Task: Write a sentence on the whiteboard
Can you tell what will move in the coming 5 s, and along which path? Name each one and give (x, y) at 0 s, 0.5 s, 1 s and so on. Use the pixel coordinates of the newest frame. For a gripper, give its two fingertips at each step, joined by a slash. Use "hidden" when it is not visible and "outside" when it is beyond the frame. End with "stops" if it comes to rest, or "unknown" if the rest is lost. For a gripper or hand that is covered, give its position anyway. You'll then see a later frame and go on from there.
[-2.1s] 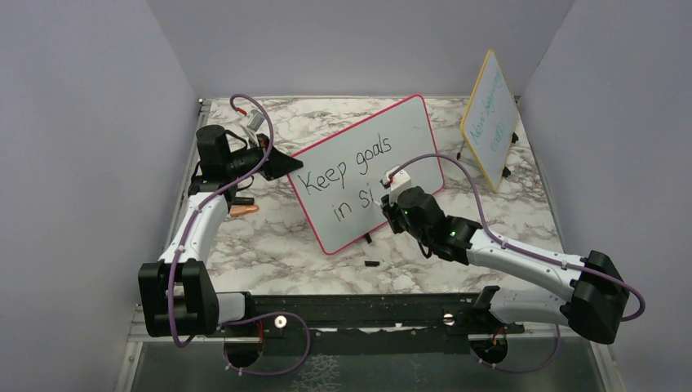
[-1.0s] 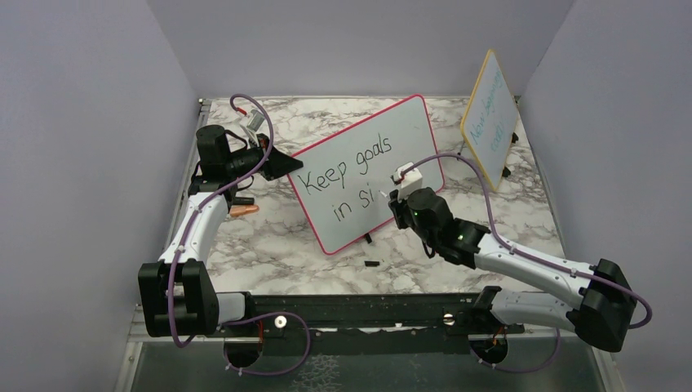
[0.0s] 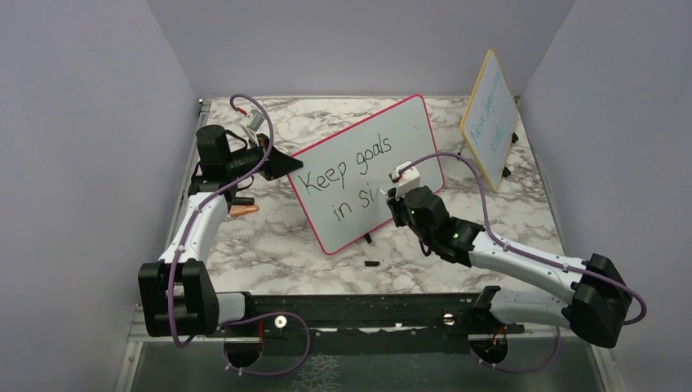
white marker pen: (393, 199) (390, 197) (389, 200) (389, 206) (391, 207) (393, 205) (393, 200) (393, 203) (396, 212) (393, 218) (393, 211)
robot's right gripper: (390, 199)/(393, 198) (387, 198)/(390, 196) (385, 200)/(388, 198) (387, 206)/(390, 204) (390, 208)/(393, 206) (391, 204)/(394, 202) (391, 199)/(394, 197) (390, 200)/(393, 199) (393, 210)/(395, 208) (391, 217)/(394, 216) (388, 212)/(391, 210)

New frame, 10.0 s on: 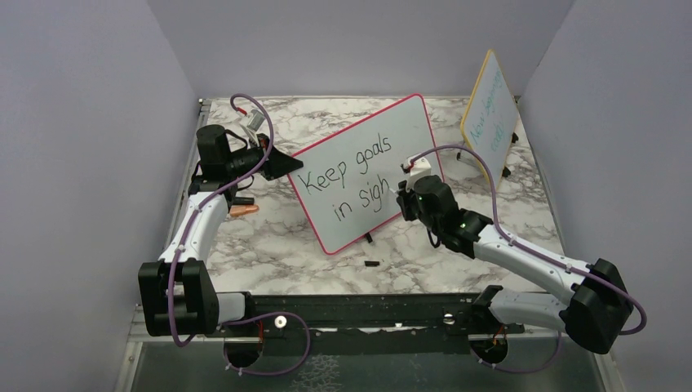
robot's right gripper: (400, 197)/(403, 196) (405, 197)/(408, 196) (406, 190)/(410, 188) (400, 190)/(403, 189) (402, 189)/(405, 188) (406, 186)/(409, 185) (404, 186)/(407, 184) (402, 183)/(405, 182) (401, 185)/(404, 184) (403, 194)/(406, 193) (405, 196)/(408, 194)

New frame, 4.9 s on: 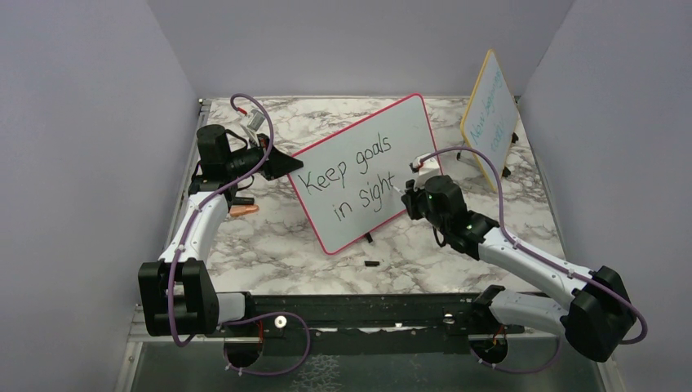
white marker pen: (408, 196) (410, 194) (412, 192) (414, 191) (422, 188) (429, 185) (437, 183) (446, 184) (450, 187) stops
robot's left gripper: (302, 162)/(302, 162) (302, 162)/(302, 162) (302, 162)/(302, 162) (302, 162)/(302, 162) (299, 162)/(303, 163) (279, 154)/(301, 157) (287, 154)/(313, 165) (326, 203)/(348, 219) (361, 241)/(379, 263) (371, 249)/(379, 263) (370, 260)/(374, 270)
robot's right gripper: (405, 196)/(408, 194) (408, 193)/(411, 192) (412, 189)/(415, 188) (410, 190)/(413, 189) (418, 185)/(421, 184) (426, 187)/(430, 186) (437, 184)/(440, 184) (448, 185)/(451, 184) stops

